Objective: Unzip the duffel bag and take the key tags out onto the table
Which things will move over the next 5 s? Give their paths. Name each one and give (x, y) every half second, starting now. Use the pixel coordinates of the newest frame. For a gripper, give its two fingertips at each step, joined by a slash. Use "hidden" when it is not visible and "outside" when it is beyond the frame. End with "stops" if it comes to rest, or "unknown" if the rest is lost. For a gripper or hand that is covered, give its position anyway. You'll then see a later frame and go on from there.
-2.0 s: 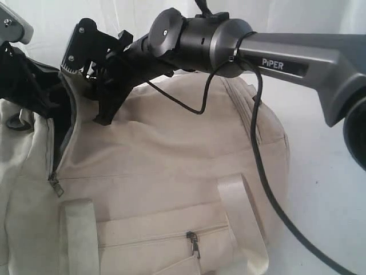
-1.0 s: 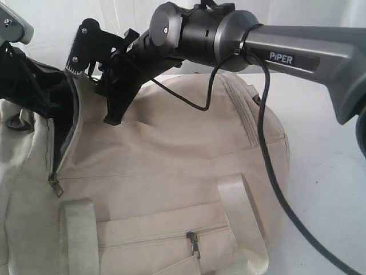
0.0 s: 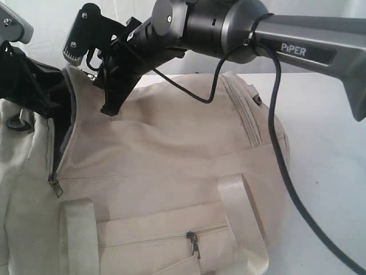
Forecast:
beige duffel bag: (140, 179) (140, 179) (140, 179) (140, 179) (140, 179) (140, 178) (139, 175) (138, 171) (137, 167) stops
robot's left gripper: (63, 76)/(66, 78) (63, 76)/(66, 78) (63, 76)/(66, 78) (63, 76)/(66, 78) (64, 76)/(67, 78) (60, 75)/(64, 77) (60, 75)/(63, 77) (37, 57)/(41, 59) (31, 53)/(35, 55) (29, 53)/(33, 54) (28, 52)/(32, 54)
robot's right gripper: (98, 86)/(102, 75) (96, 93)/(104, 68) (99, 93)/(103, 82) (101, 89)/(101, 88) (104, 114)/(104, 113) (115, 100)/(115, 99) (141, 73)/(141, 72) (184, 65)/(184, 65) (224, 42)/(224, 41) (251, 72)/(251, 71) (254, 75)/(254, 75)

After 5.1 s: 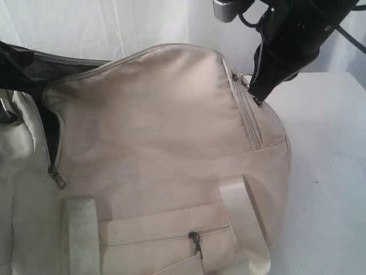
beige duffel bag: (138, 166) (138, 167) (138, 171) (137, 170) (137, 170) (136, 169) (137, 169) (137, 172) stops
robot's left gripper: (28, 52)/(32, 54) (28, 52)/(32, 54) (30, 52)/(34, 54) (33, 53)/(37, 54) (35, 53)/(39, 55) (35, 53)/(39, 55) (35, 53)/(39, 55) (37, 53)/(41, 54) (40, 54)/(44, 55) (37, 53)/(41, 54) (33, 52)/(37, 53)
robot's right gripper: (252, 90)/(253, 89) (271, 145)/(271, 145) (286, 203)/(287, 202) (246, 163)/(273, 133) (187, 104)/(219, 84) (193, 78)/(196, 77) (198, 99)/(199, 98) (206, 222)/(207, 221) outside outside outside

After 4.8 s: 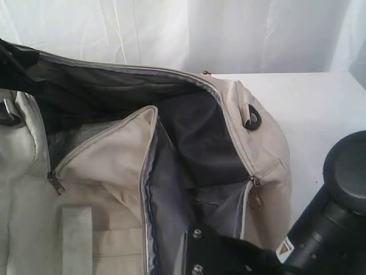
bunch of colourful key tags: hidden hidden hidden hidden (112, 163) (112, 163) (112, 163) (111, 163) (108, 162) (106, 157) (104, 150)
robot's left gripper: (33, 52)/(37, 53) (33, 52)/(37, 53) (34, 52)/(37, 54) (36, 52)/(39, 54) (36, 53)/(40, 54) (37, 53)/(40, 54) (33, 52)/(37, 53) (33, 52)/(37, 53) (33, 52)/(36, 53) (8, 43)/(12, 45) (23, 38)/(27, 40)
robot's right gripper: outside (133, 156)/(144, 137) (130, 123)/(163, 100) (121, 135)/(123, 134) outside outside outside (22, 152)/(65, 116) (92, 143)/(126, 123) (86, 179)/(120, 158) (85, 163)/(109, 149)

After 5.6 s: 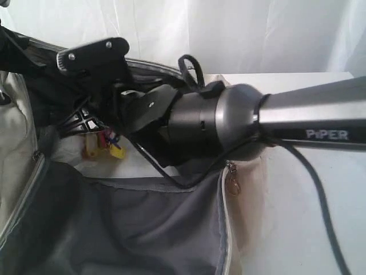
bunch of colourful key tags: (103, 140) (174, 105) (244, 69) (278, 121) (297, 181) (297, 182) (296, 183) (301, 182) stops
robot's left gripper: (23, 38)/(27, 40) (19, 34)/(31, 38) outside outside outside outside outside outside outside outside outside
robot's right gripper: (82, 105)/(110, 93) (114, 50)/(144, 36) outside (310, 83)/(347, 67) (286, 143)/(315, 131) (291, 151)/(318, 139) (300, 145)/(340, 135) (300, 142)/(347, 135) (363, 71)/outside outside outside

